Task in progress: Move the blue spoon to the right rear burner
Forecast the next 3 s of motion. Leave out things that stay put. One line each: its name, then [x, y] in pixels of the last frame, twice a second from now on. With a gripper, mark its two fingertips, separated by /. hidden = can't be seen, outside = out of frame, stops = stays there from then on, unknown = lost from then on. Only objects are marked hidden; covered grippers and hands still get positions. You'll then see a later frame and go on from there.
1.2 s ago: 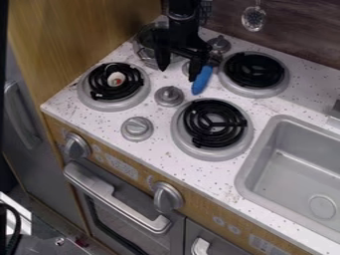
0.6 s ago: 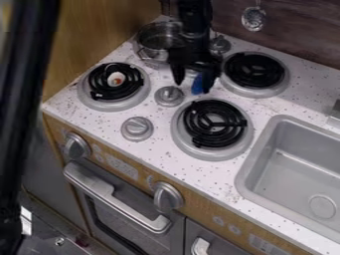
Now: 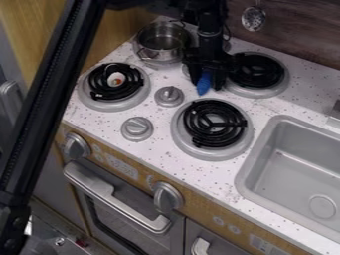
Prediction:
blue-handled spoon: [208, 73] [213, 69] [236, 54] [243, 59] [251, 65] [257, 70] [257, 70]
black robot gripper: [195, 84]/[217, 89] [201, 80]/[217, 86] [223, 65]/[237, 72] [227, 71]/[245, 80] [230, 77]/[253, 88] [231, 79]/[258, 92] [224, 72]/[253, 87]

